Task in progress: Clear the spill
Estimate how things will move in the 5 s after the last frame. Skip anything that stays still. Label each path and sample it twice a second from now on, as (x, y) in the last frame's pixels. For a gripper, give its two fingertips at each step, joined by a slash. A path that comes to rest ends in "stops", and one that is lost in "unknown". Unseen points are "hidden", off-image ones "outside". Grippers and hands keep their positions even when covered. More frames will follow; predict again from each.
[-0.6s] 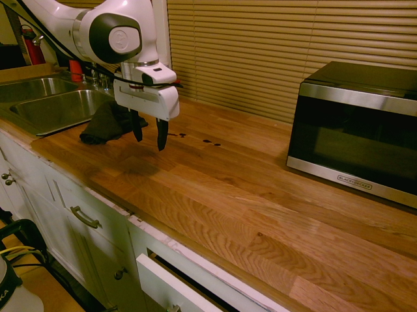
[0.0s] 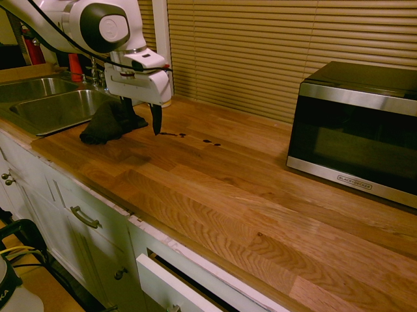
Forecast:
dark cloth: (113, 123) (113, 123) (113, 123) (113, 123) (113, 123) (113, 123) (118, 124) (134, 124) (154, 125) (179, 129) (207, 136)
robot gripper: (134, 126)/(157, 135) (119, 119)/(142, 126) (105, 112)/(126, 117) (92, 106)/(112, 109) (97, 111)/(112, 113) (101, 115)/(111, 117) (110, 119)/(116, 120) (131, 120)/(136, 121) (154, 121)/(159, 123) (180, 125)/(186, 127) (208, 134)/(214, 136)

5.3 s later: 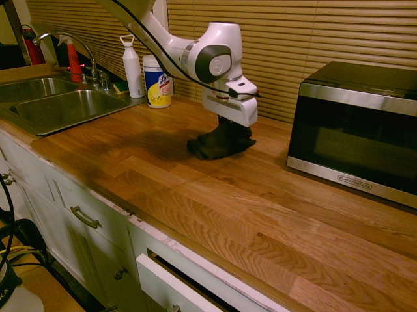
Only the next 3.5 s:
dark cloth: (222, 141) (222, 140) (222, 140) (181, 127) (151, 120) (132, 118) (126, 118) (120, 118)
robot gripper: (223, 139)/(229, 142) (218, 136)/(224, 138) (213, 133)/(219, 135) (172, 118)/(178, 119) (141, 112)/(147, 114) (122, 112)/(128, 114) (114, 109)/(123, 111) (107, 106)/(119, 107)

